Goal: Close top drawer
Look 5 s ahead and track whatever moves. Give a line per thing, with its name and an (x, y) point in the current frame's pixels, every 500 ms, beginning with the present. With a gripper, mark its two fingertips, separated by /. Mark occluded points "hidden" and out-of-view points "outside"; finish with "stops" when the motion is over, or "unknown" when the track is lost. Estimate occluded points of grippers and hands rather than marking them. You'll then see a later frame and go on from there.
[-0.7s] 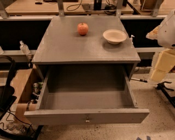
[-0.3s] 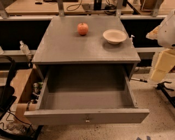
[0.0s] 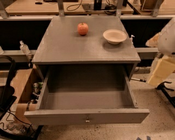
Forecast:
gray top drawer: (87, 95) (87, 95) (87, 95) (87, 95) (87, 95) (87, 95) (87, 95) (87, 95) (87, 94) (87, 93) (87, 88)
robot gripper: (146, 44)/(149, 85) (148, 75)/(146, 96) (149, 98)/(147, 107) (148, 114)/(148, 117) (147, 123)/(148, 127) (142, 132)/(142, 136) (135, 133)/(134, 138) (133, 133)/(133, 137) (128, 126)/(128, 129) (124, 116)/(123, 119) (122, 110)/(122, 112)

